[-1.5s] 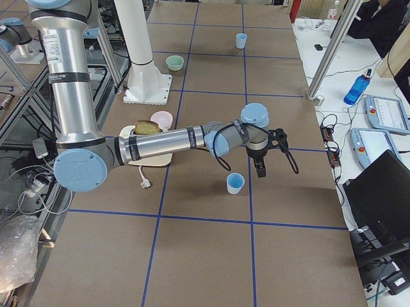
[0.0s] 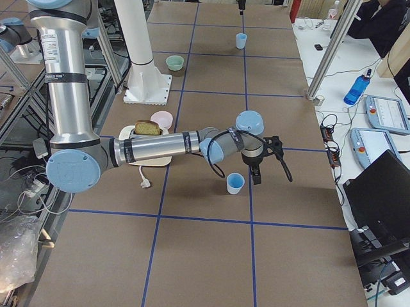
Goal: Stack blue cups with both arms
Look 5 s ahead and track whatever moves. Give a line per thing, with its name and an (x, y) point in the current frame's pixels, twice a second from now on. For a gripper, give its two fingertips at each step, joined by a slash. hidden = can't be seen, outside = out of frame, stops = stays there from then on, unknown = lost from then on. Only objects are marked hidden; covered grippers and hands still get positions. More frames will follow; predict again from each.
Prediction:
robot's left gripper: (242, 10)/(240, 15) (245, 19)/(242, 25) (246, 23)/(243, 29) (246, 27)/(243, 33) (245, 30)/(242, 36) (245, 31)/(242, 36) (244, 34)/(242, 39) (243, 37)/(242, 39) (243, 38)/(243, 38) (244, 34)/(244, 35) (243, 39)/(243, 39)
robot's right gripper: (252, 163)/(256, 182) (246, 168)/(250, 186) (238, 172)/(242, 191) (237, 172)/(241, 191) (238, 172)/(242, 190) (238, 172)/(242, 190) (238, 172)/(242, 191) (237, 173)/(241, 191) (237, 173)/(241, 191) (236, 177)/(240, 196) (236, 181)/(240, 199)

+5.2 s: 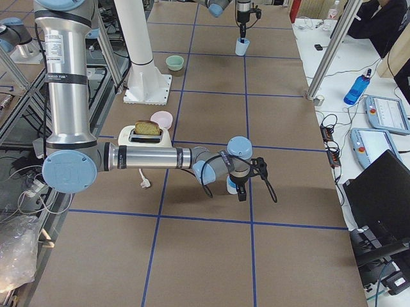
light blue cup: (235, 184) (235, 184) (235, 184) (235, 184) (236, 184) (240, 174) (245, 161) (248, 150) (249, 146) stops
light blue cup: (242, 47) (235, 57) (230, 65) (227, 67) (226, 69) (223, 73) (219, 78) (218, 82) stops
robot's left gripper: (241, 43)/(241, 43) (233, 56)/(233, 56) (229, 61)/(229, 61) (225, 65)/(225, 65) (224, 66)/(224, 66) (222, 68)/(222, 68) (218, 74)/(218, 74) (217, 78)/(217, 78) stops
robot's right gripper: (237, 180)/(241, 198) (239, 180)/(243, 198) (237, 182)/(241, 200) (237, 183)/(241, 200) (238, 190)/(239, 193) (242, 184)/(242, 184) (247, 167)/(248, 168) (251, 151)/(251, 152) (252, 148)/(252, 149) stops

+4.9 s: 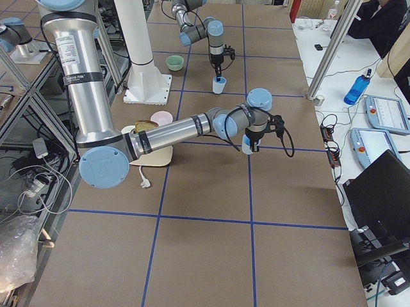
light blue cup: (250, 145) (252, 140) (254, 135) (255, 131) (249, 116) (242, 99) (235, 83) (228, 77) (222, 73) stops
robot's left gripper: (217, 81)/(217, 81) (218, 81)/(218, 82) (217, 77)/(218, 82) (218, 61)/(218, 68) (230, 40)/(229, 46) (239, 22)/(237, 27) (238, 14)/(235, 19) (236, 12)/(233, 16) (235, 8)/(232, 11) stops
robot's right gripper: (252, 147)/(252, 148) (252, 147)/(252, 148) (253, 146)/(253, 147) (257, 135)/(257, 136) (251, 111)/(251, 112) (242, 94)/(242, 94) (234, 84)/(234, 85) (224, 80)/(224, 81) (219, 75)/(219, 75) stops

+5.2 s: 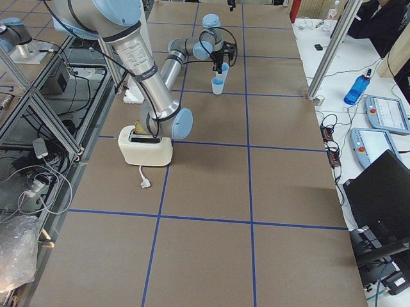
light blue cup: (222, 71) (219, 73) (219, 74) (219, 75) (218, 76) (218, 78) (218, 80) stops
robot's left gripper: (233, 8)/(230, 11) (233, 8)/(230, 11) (233, 8)/(230, 11) (233, 8)/(230, 11) (233, 8)/(230, 11) (233, 8)/(230, 11) (233, 8)/(230, 12) (232, 8)/(229, 11) (230, 5)/(227, 9) (229, 2)/(226, 5) (226, 1)/(223, 4)
robot's right gripper: (220, 73)/(220, 74) (217, 75)/(217, 76) (216, 77)/(216, 77) (216, 77)/(216, 77) (216, 77)/(216, 77) (217, 77)/(216, 79) (219, 72)/(216, 82) (236, 80)/(236, 92) (250, 103)/(253, 116) (253, 136)/(258, 153) (247, 157)/(251, 176)

